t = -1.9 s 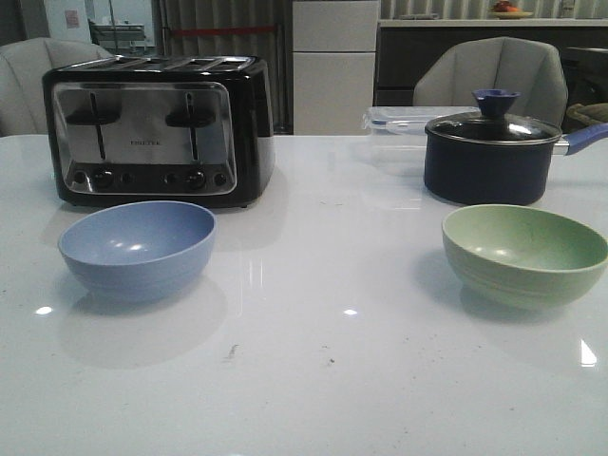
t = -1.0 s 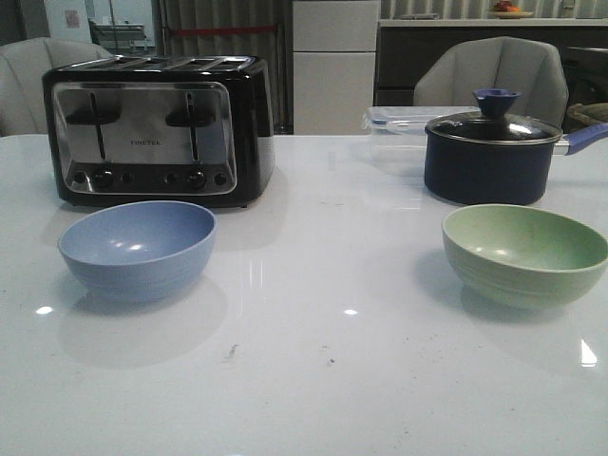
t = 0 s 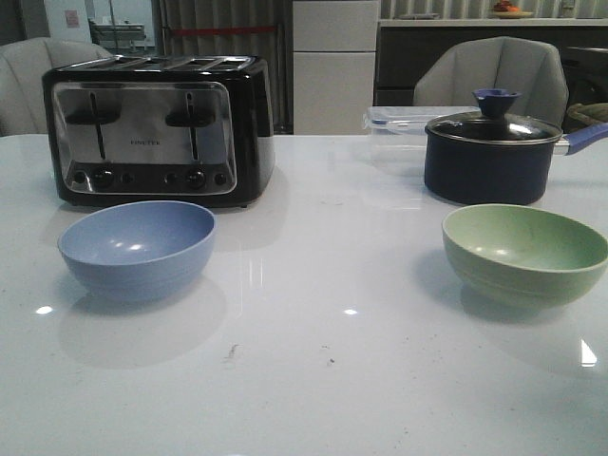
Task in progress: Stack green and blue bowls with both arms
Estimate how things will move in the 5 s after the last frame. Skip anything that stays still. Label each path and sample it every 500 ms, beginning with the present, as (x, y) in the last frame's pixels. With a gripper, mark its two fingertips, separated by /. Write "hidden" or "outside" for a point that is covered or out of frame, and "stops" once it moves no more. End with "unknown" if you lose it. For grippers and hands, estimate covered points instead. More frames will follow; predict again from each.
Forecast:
green bowl: (525, 256) (525, 256) (525, 256) (492, 251) (451, 246) (371, 282) (335, 304) stops
robot's left gripper: outside outside outside outside outside outside outside outside outside outside/(45, 189) (58, 247)/(102, 254)
robot's right gripper: outside outside outside (562, 245)/(598, 248) (552, 233)/(574, 233) (395, 255)/(414, 252) (381, 279)/(410, 271) (410, 156)/(463, 148) outside outside outside

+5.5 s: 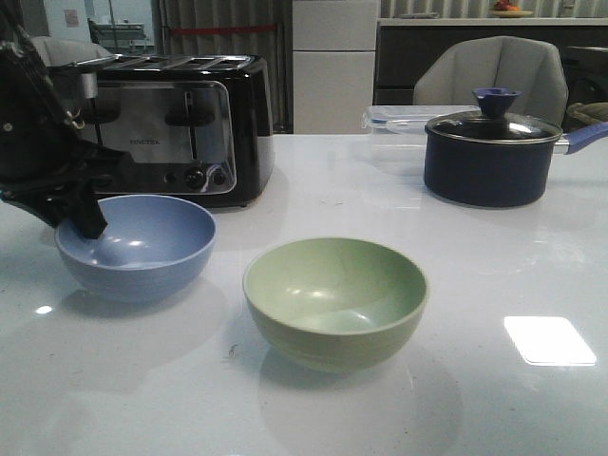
blue bowl: (136, 248) (255, 186) (324, 238) (333, 276) stops
robot's left gripper: (87, 240)/(99, 241) (205, 147)/(218, 148) (264, 229)/(277, 232) (261, 247)/(306, 256) (212, 101)/(262, 106) outside outside outside outside outside outside

